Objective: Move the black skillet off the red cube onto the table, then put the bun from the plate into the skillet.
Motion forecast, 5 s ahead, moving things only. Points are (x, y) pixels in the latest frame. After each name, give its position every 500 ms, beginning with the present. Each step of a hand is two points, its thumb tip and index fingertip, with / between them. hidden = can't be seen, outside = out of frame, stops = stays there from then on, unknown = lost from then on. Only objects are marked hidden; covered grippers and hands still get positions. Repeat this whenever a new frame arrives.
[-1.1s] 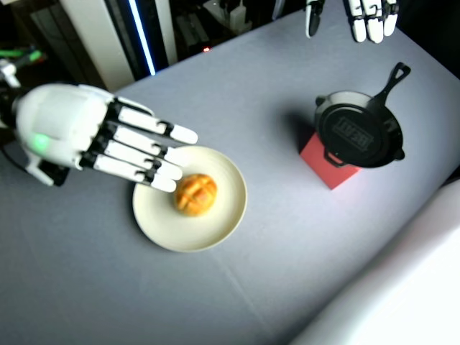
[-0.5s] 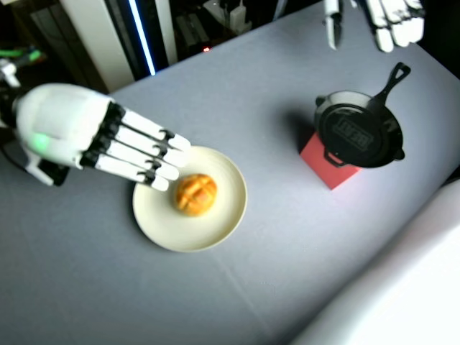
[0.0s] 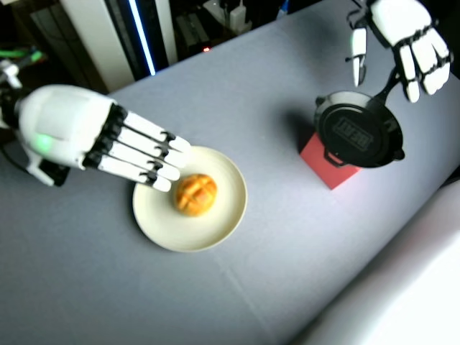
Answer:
black skillet: (361, 125) (361, 125) (361, 125) (363, 127) (359, 125) (329, 107) (298, 90) (273, 78) (267, 90) (265, 117) (263, 116)
left white robot hand: (147, 135)/(188, 148) (147, 137)/(185, 150) (149, 135)/(185, 152) (151, 130)/(184, 151) (152, 127)/(184, 151) (152, 126)/(183, 152) (152, 125)/(182, 153) (152, 124)/(181, 153) (152, 125)/(180, 154) (151, 127)/(180, 155) (153, 137)/(183, 156)
right white robot hand: (358, 84)/(413, 99) (364, 96)/(407, 128) (367, 96)/(393, 108) (360, 94)/(386, 104) (352, 89)/(376, 95) (335, 72)/(350, 86) (319, 55)/(325, 76) (304, 43)/(305, 68) (299, 49)/(309, 68) (288, 62)/(302, 79) (288, 52)/(312, 75)

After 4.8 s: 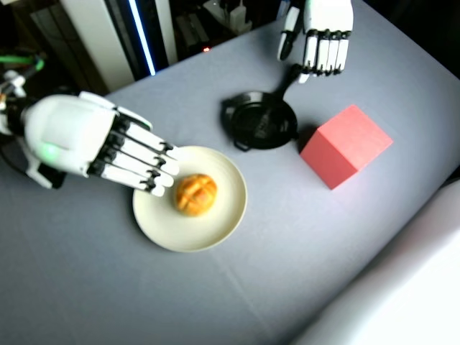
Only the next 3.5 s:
golden bun: (195, 194) (195, 194) (195, 194) hidden (246, 125) (257, 114) (263, 121) hidden
left white robot hand: (151, 129)/(180, 155) (157, 149)/(188, 158) (176, 176)/(211, 190) (183, 176)/(213, 183) (221, 137)/(248, 141) (253, 97)/(283, 100) (262, 91)/(304, 95) (248, 93)/(287, 98)
right white robot hand: (282, 58)/(302, 80) (296, 42)/(328, 67) (302, 34)/(350, 42) (303, 35)/(348, 44) (303, 35)/(347, 45) (302, 32)/(350, 44) (303, 33)/(348, 44) (300, 33)/(344, 44)

